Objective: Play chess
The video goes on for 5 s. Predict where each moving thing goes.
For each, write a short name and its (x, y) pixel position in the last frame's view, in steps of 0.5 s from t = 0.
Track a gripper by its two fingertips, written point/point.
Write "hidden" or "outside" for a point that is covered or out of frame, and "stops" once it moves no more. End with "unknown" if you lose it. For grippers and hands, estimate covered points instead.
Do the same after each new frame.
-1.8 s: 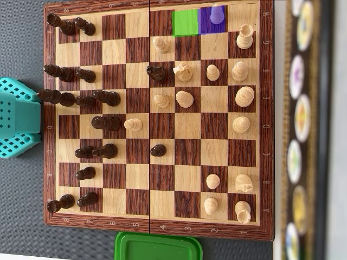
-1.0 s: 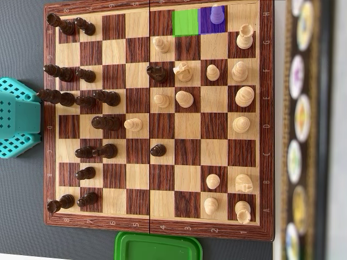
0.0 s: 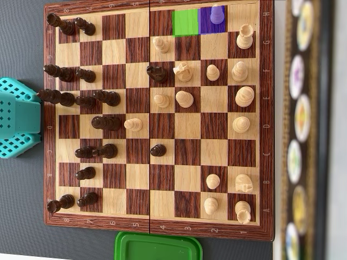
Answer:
gripper: outside outside outside outside outside (45, 46)/(46, 53) (97, 35)/(99, 42) (145, 16)/(146, 22) (172, 5)/(172, 11) outside/(207, 6) outside/(222, 9)

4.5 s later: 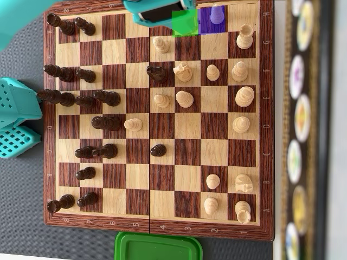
gripper: outside/(207, 6) outside/(222, 9) outside/(232, 3) outside/(233, 6) outside/(236, 17) outside/(236, 6) outside/(236, 1) outside/(236, 1) outside (207, 2)/(207, 5) (202, 0)/(203, 3)

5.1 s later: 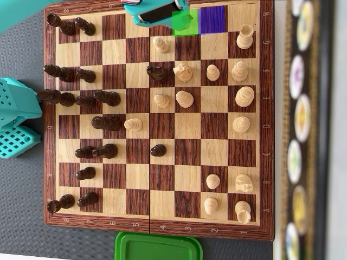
gripper: (200, 0)/(200, 3) outside outside/(198, 1) outside/(200, 14) outside/(201, 13) outside outside/(180, 11) (140, 46)/(139, 68) (105, 112)/(101, 135) (117, 118)/(114, 146) (36, 69)/(35, 110)

